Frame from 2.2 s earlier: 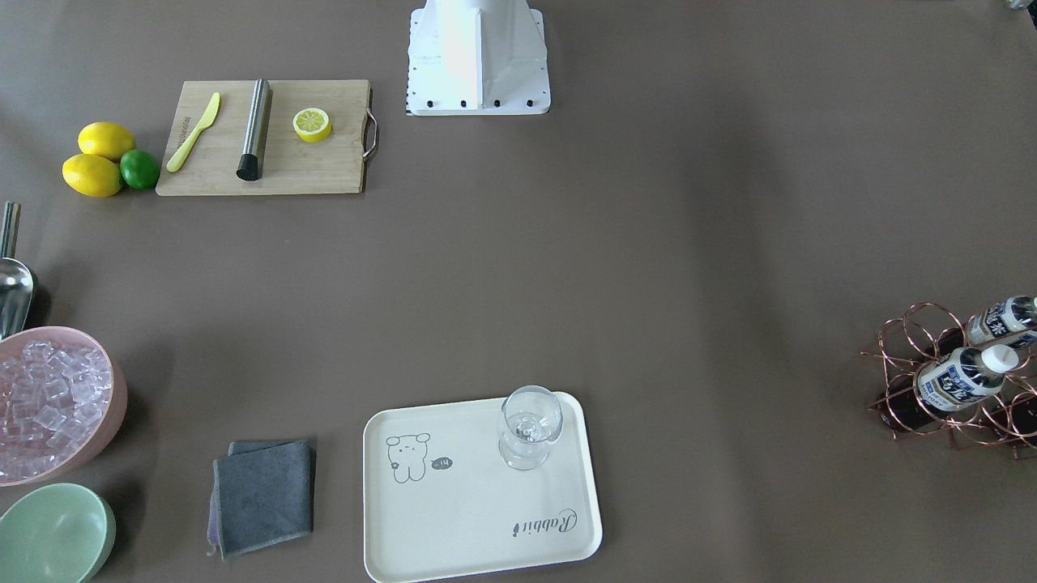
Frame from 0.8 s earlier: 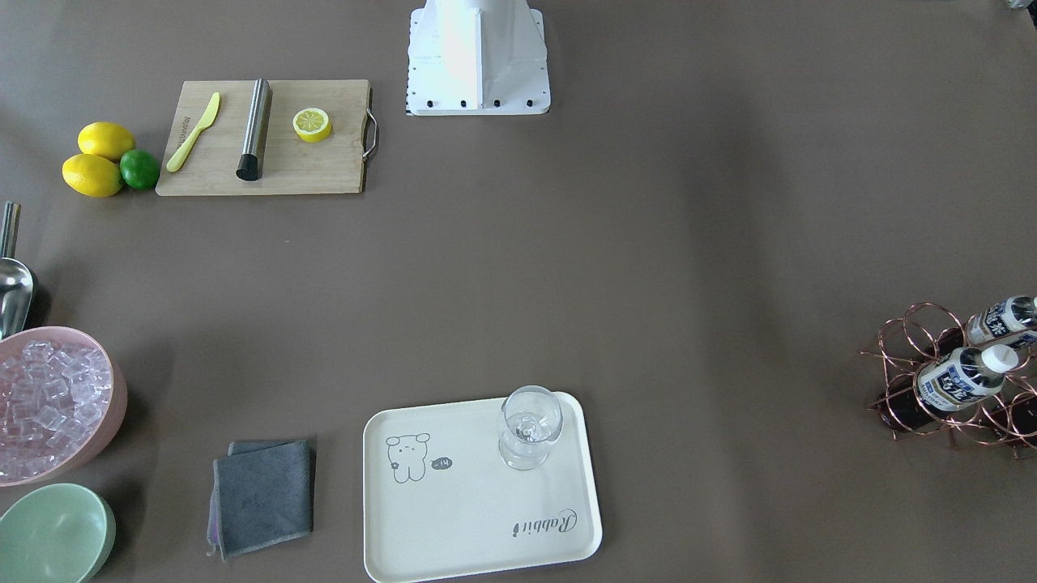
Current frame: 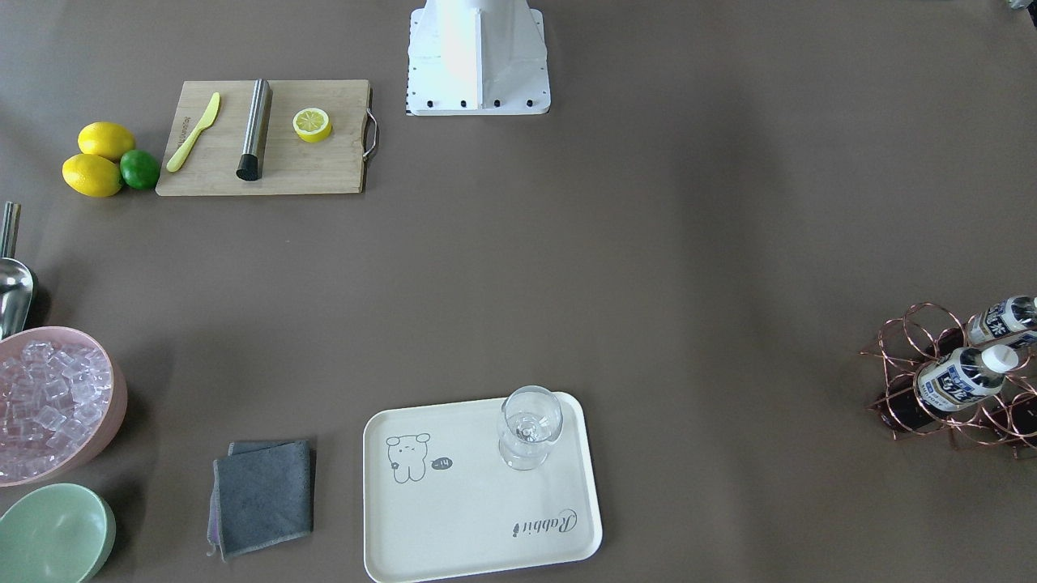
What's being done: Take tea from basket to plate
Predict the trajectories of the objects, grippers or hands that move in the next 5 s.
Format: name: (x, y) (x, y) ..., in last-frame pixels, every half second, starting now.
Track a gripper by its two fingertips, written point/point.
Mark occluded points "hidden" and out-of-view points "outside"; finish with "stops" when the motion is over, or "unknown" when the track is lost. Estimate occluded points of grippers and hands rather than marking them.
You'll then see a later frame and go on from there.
copper wire basket: (969, 376) (969, 376) (969, 376) (969, 376) (969, 376) (969, 376) (969, 376) (969, 376) (957, 345) (940, 303) (862, 252)
tea bottle with white cap: (946, 387) (946, 387) (946, 387) (946, 387) (946, 387) (946, 387) (946, 387) (946, 387) (925, 355) (896, 311) (811, 266)
tea bottle with white cap: (995, 329) (995, 329) (995, 329) (995, 329) (995, 329) (995, 329) (995, 329) (995, 329) (983, 297) (966, 254) (882, 205)
tea bottle with white cap: (1018, 421) (1018, 421) (1018, 421) (1018, 421) (1018, 421) (1018, 421) (1018, 421) (1018, 421) (1012, 391) (1003, 348) (931, 293)
robot's left gripper: outside outside outside outside outside outside outside outside outside outside (948, 133)/(954, 150)
robot's right gripper: outside outside outside outside outside outside outside outside outside (83, 246)/(14, 308) (218, 230)/(158, 294)

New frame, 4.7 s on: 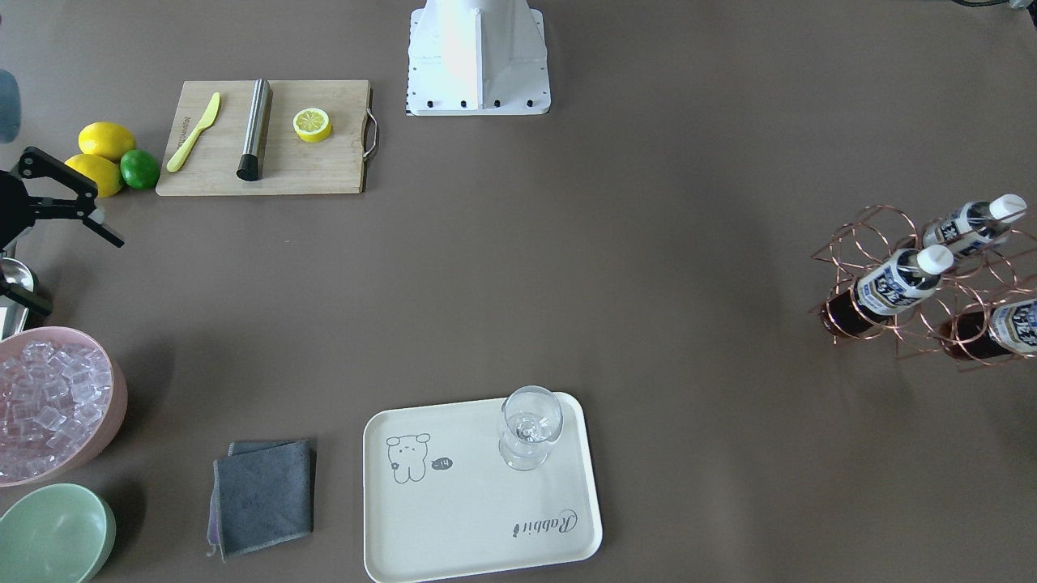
copper wire basket: (933, 285) (808, 227) (689, 175) (622, 179) (554, 183) (520, 181) (523, 180) (513, 193) (503, 207) (497, 214) (495, 216)
tea bottle with white cap: (883, 291) (756, 246) (635, 206) (567, 208) (498, 209) (463, 209) (466, 209) (455, 219) (443, 230) (437, 235) (433, 239)
tea bottle with white cap: (959, 235) (823, 183) (695, 138) (626, 146) (556, 153) (518, 153) (520, 150) (512, 163) (504, 177) (498, 183) (495, 186)
tea bottle with white cap: (1000, 330) (879, 264) (763, 206) (691, 207) (619, 208) (583, 204) (587, 200) (575, 214) (563, 227) (557, 232) (555, 232)
robot's left gripper: outside (842, 97)/(848, 114) (700, 47)/(704, 64) (616, 25)/(619, 41) (564, 54)/(566, 70) (530, 94)/(532, 110) (519, 116)/(520, 131) (516, 125)/(517, 141) (512, 125)/(514, 141) (501, 134)/(502, 149) (496, 138)/(497, 154)
robot's right gripper: (146, 246)/(79, 308) (264, 205)/(212, 271) (307, 162)/(267, 231) (295, 176)/(253, 242) (285, 186)/(241, 252) (282, 186)/(238, 252) (281, 184)/(237, 250) (277, 181)/(234, 247) (281, 176)/(242, 241) (333, 147)/(296, 210) (380, 156)/(346, 215)

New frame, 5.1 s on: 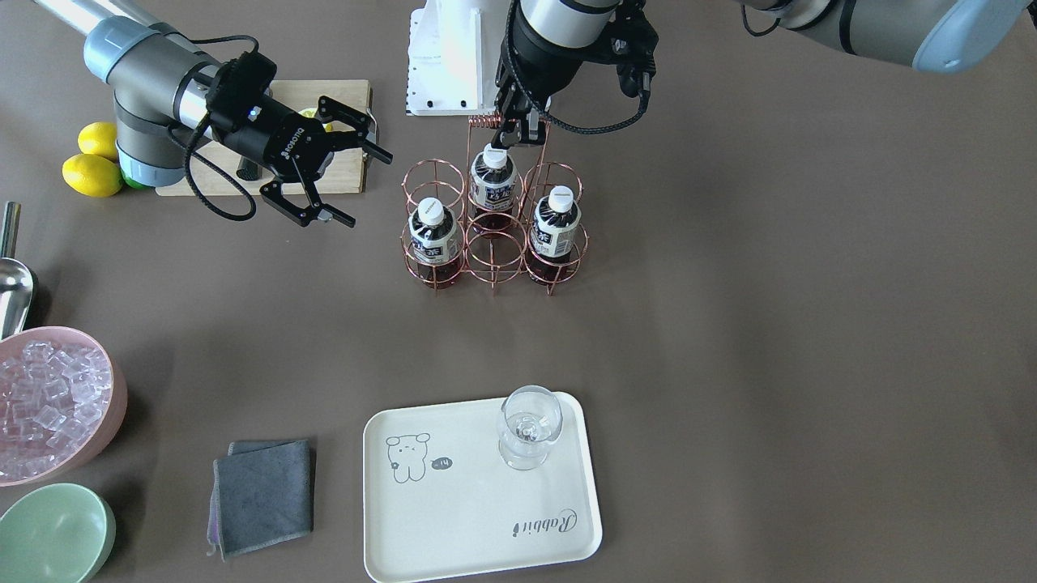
tea bottle with white cap: (433, 240) (433, 240) (433, 240) (433, 239) (435, 238) (437, 237) (438, 238) (437, 243) (435, 235) (427, 212) (408, 196)
robot's left gripper: (496, 138)/(497, 154) (496, 138)/(497, 154) (496, 138)/(498, 154) (497, 138)/(499, 154) (498, 139)/(500, 155) (501, 135)/(502, 151) (510, 132)/(511, 147) stops
robot's right gripper: (392, 164)/(358, 222) (427, 173)/(394, 229) (441, 171)/(408, 227) (447, 175)/(414, 229) (447, 181)/(414, 233) (454, 184)/(421, 234) (454, 198)/(433, 230) (450, 206)/(436, 226) (441, 193)/(427, 212) (449, 151)/(434, 170) (438, 128)/(421, 147)

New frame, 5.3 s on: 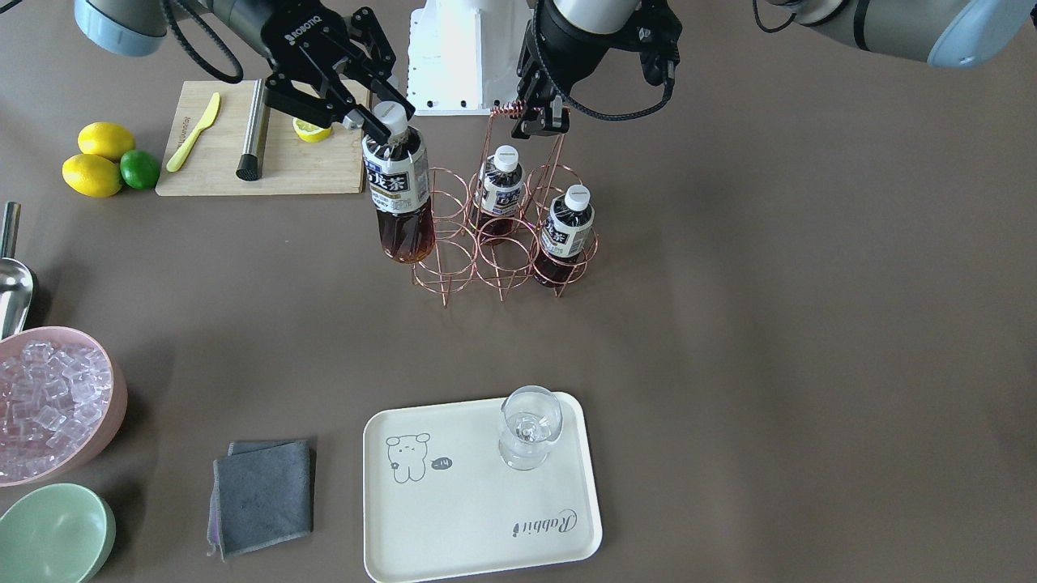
copper wire basket: (504, 222) (553, 212) (610, 205) (728, 217) (845, 229) (939, 267) (995, 335) (995, 359) (988, 380) (979, 399) (966, 413)
tea bottle with white cap: (399, 188) (359, 239) (325, 291) (331, 347) (337, 403) (355, 448) (389, 474) (407, 465) (414, 461) stops
tea bottle with white cap: (501, 191) (552, 178) (612, 168) (739, 179) (866, 190) (968, 239) (1029, 334) (1024, 343) (1014, 353) (1003, 365) (988, 373)
tea bottle with white cap: (564, 233) (620, 231) (682, 231) (798, 254) (913, 278) (980, 291) hidden hidden hidden hidden (1021, 458)
robot's left gripper: (515, 128)/(517, 144) (543, 131)/(545, 146) (658, 102)/(664, 118) (850, 82)/(858, 99) (1028, 102)/(1031, 117) outside outside outside outside outside outside
robot's right gripper: (412, 121)/(391, 141) (341, 177)/(317, 198) (339, 239)/(315, 261) (319, 307)/(293, 328) (333, 372)/(302, 392) (353, 438)/(320, 459) (384, 459)/(351, 478) (408, 452)/(378, 469) (414, 447)/(386, 462) (420, 443)/(393, 458) (430, 432)/(390, 455)

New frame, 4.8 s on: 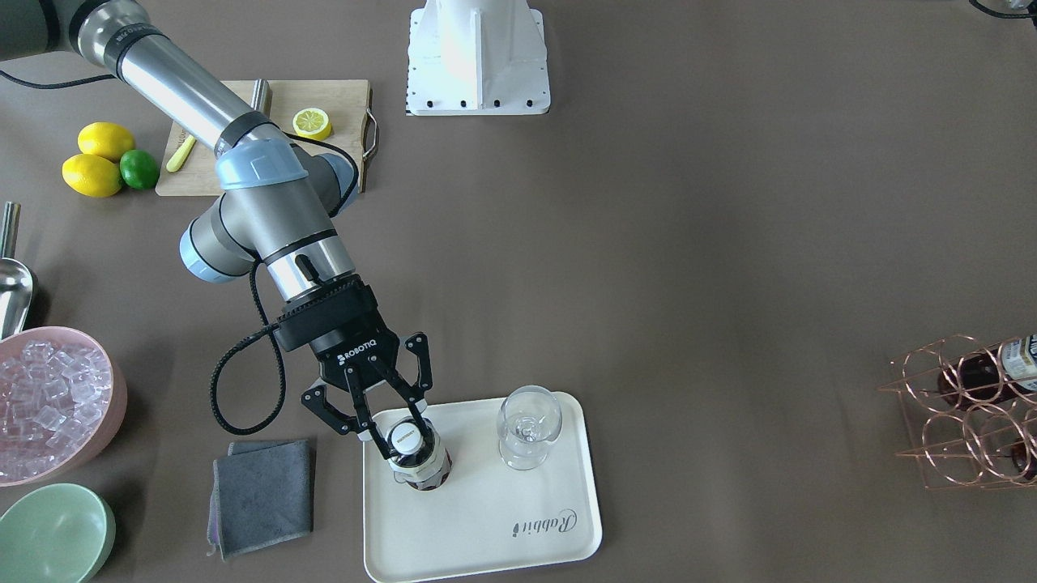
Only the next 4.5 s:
copper wire basket: (972, 413) (952, 412) (932, 412) (919, 411) stops
tea bottle with white cap: (995, 372) (973, 375) (952, 378) (937, 381) stops
tea bottle with white cap: (1026, 458) (1011, 458) (997, 457) (987, 457) stops
robot's right gripper: (426, 436)/(393, 455) (446, 401)/(374, 441) (432, 336)/(356, 378) (325, 282)/(252, 318) (177, 274)/(109, 294) (19, 279)/outside outside outside outside outside

